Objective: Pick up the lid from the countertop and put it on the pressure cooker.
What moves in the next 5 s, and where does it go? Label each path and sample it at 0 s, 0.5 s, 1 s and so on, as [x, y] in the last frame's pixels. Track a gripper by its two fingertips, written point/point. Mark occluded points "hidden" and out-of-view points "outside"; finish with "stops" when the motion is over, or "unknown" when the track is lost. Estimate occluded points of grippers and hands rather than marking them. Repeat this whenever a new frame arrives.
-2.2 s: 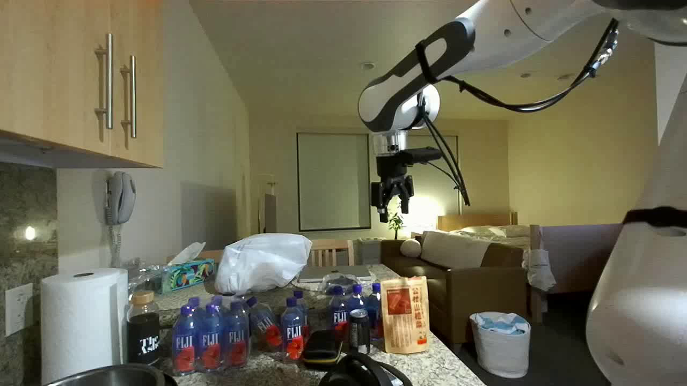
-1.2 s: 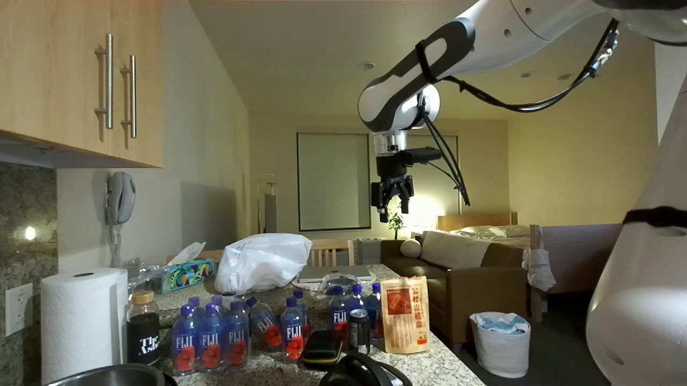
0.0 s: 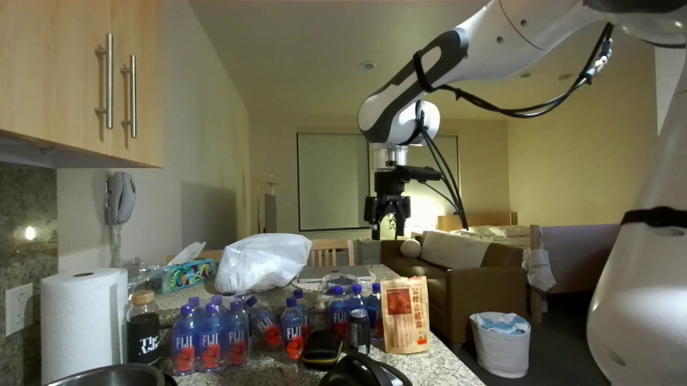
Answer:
gripper: [400, 235]/[378, 239] [409, 275]/[382, 277] [409, 304]/[379, 305] [404, 312]/[374, 313] [396, 370]/[365, 368] [389, 376]/[361, 366] [381, 370]/[357, 358] [369, 370]/[347, 354] [366, 377]/[346, 359] [366, 378]/[346, 360] [363, 384]/[345, 364]

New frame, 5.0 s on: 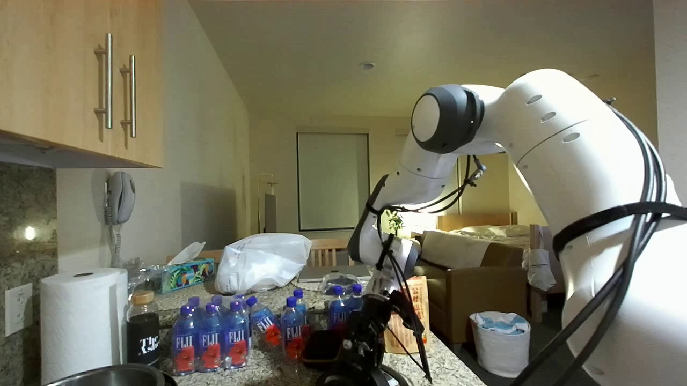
black pressure cooker lid: [362, 381] [359, 382] [357, 383] [355, 384] [354, 384] [353, 381] [352, 373] [347, 380] [331, 369] [314, 352] [306, 346]
gripper: [363, 384]/[345, 364] outside/[348, 379] outside outside outside outside [346, 371]/[346, 370] outside [330, 366]/[330, 365] [314, 332]/[314, 330] [310, 329]/[310, 328]

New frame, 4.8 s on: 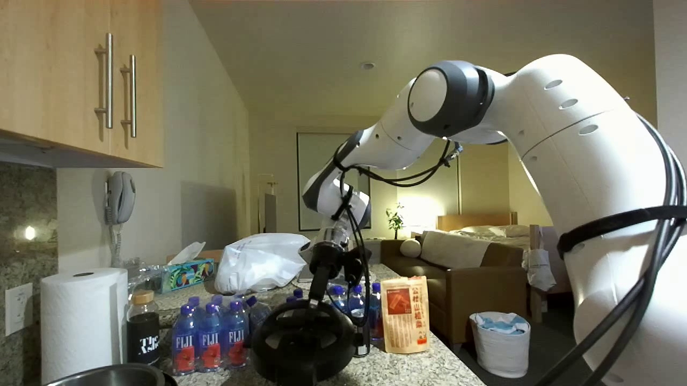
black pressure cooker lid: [306, 342] [306, 351] [278, 328] [251, 298] [193, 314] [127, 342] [91, 371] [82, 376] stops
gripper: [309, 323]/[309, 322] [310, 334]/[310, 332] [285, 306]/[285, 305] [263, 273]/[263, 272] [204, 284]/[204, 282] [140, 305]/[140, 303] [90, 360]/[90, 358] [62, 370]/[62, 367] [57, 371]/[57, 369] [65, 370]/[65, 363] [66, 371]/[67, 345]

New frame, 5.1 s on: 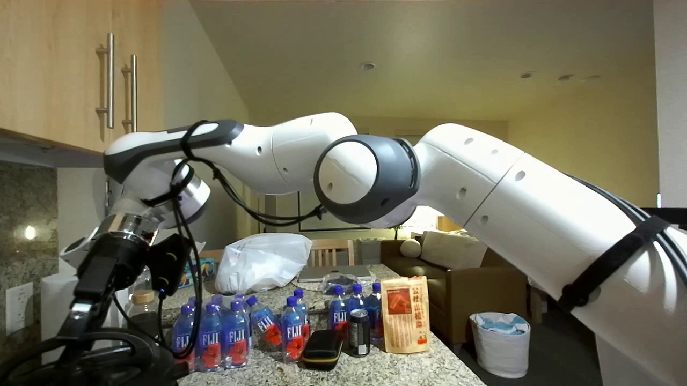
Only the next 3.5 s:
gripper: [66, 371]/[67, 343] [71, 363]/[71, 332] [90, 346]/[86, 325] [117, 309]/[107, 298] [185, 255]/[171, 254] [249, 242]/[232, 246] [298, 253]/[277, 264] [338, 287]/[313, 298]

